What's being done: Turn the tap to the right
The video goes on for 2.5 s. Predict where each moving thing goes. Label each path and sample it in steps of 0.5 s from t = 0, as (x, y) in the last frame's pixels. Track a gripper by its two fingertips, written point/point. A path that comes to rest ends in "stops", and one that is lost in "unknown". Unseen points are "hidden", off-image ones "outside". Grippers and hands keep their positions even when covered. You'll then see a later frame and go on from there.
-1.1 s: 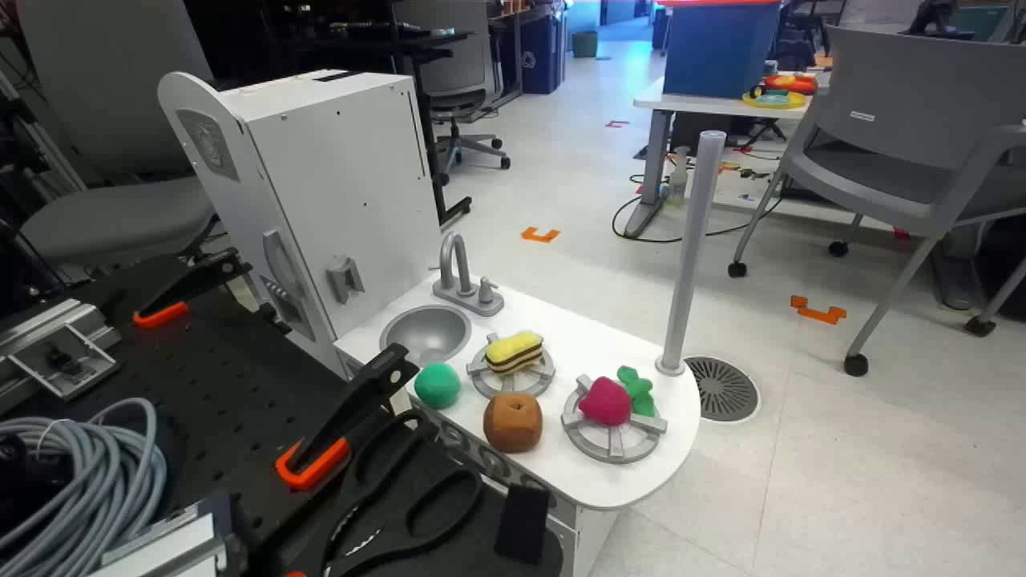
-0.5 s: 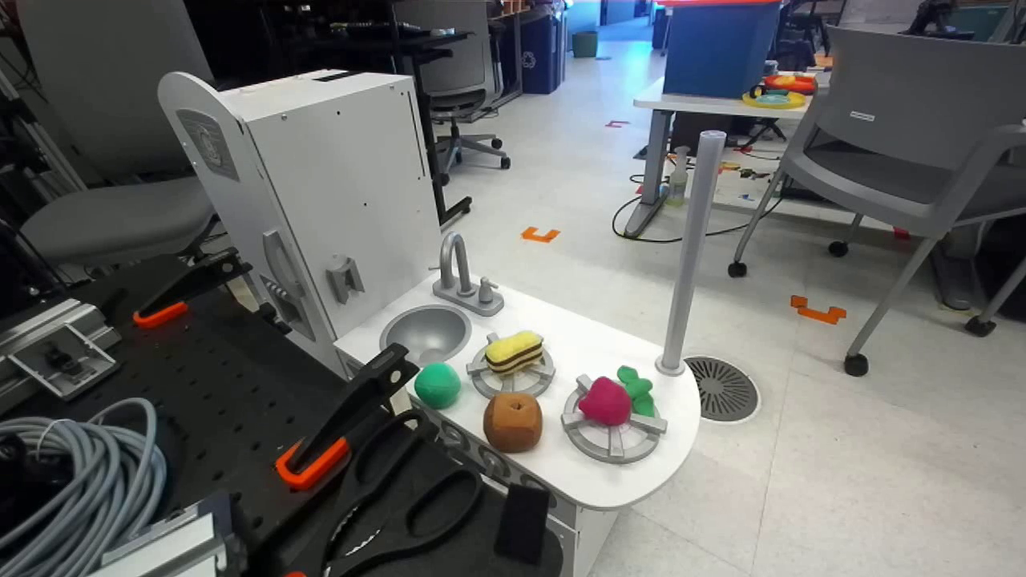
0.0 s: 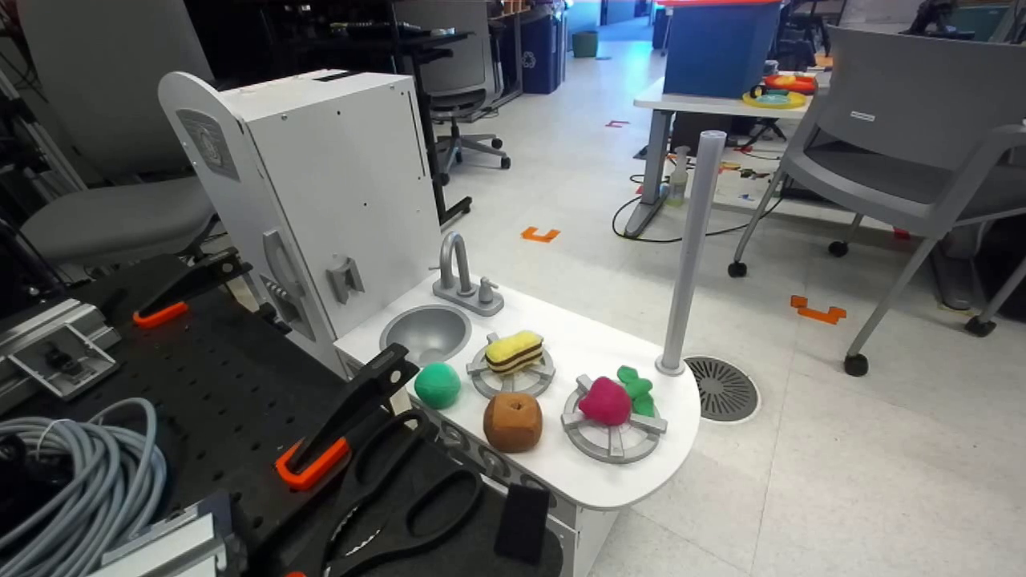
gripper: outside (355, 24)/(327, 41) (446, 171)/(417, 159) (467, 241)/(441, 228) (454, 270)/(429, 256) (477, 289)/(451, 277)

